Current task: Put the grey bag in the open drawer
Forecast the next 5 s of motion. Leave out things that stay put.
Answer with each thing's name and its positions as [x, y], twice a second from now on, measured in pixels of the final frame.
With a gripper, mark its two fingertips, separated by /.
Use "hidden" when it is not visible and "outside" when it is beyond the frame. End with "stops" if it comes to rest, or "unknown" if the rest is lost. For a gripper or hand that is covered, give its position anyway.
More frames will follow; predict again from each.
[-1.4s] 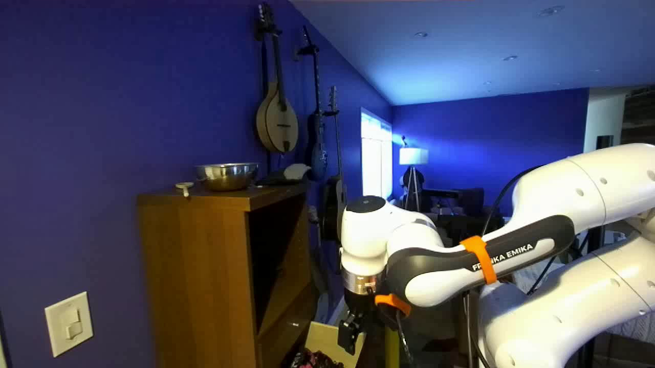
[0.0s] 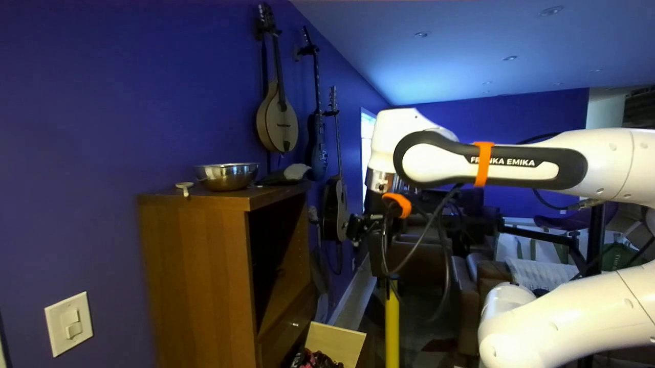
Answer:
grey bag: [285, 175] [285, 175] [285, 175] [285, 175] [285, 175] [285, 175] [284, 175] [283, 172] [283, 157] [286, 143] [323, 151]
gripper: [385, 246]/[357, 252] [396, 218]/[366, 217] [366, 180]/[337, 167] [347, 161]/[321, 145] [340, 161]/[316, 144] [316, 178]/[297, 160] [302, 180]/[287, 166] [299, 171]/[293, 165] [297, 155]/[295, 152] [300, 139]/[298, 136] [338, 143]/[335, 140]

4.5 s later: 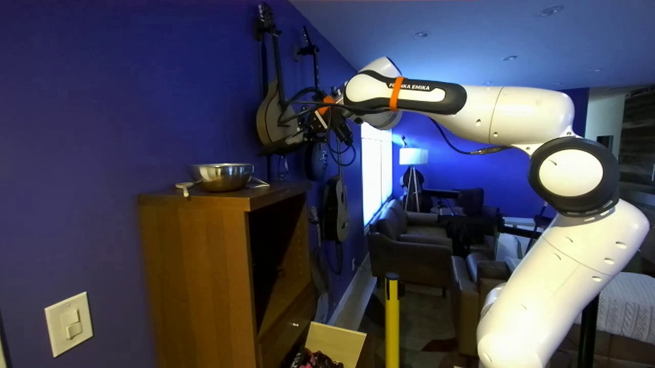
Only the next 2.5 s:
grey bag: [283, 143] [322, 148] [341, 198] [336, 261] [333, 275] [323, 306]
gripper: [299, 141]/[297, 138] [335, 141]/[332, 138] [350, 185]/[346, 184] [340, 252]/[336, 252] [340, 259]/[336, 259] [324, 288]/[321, 288]

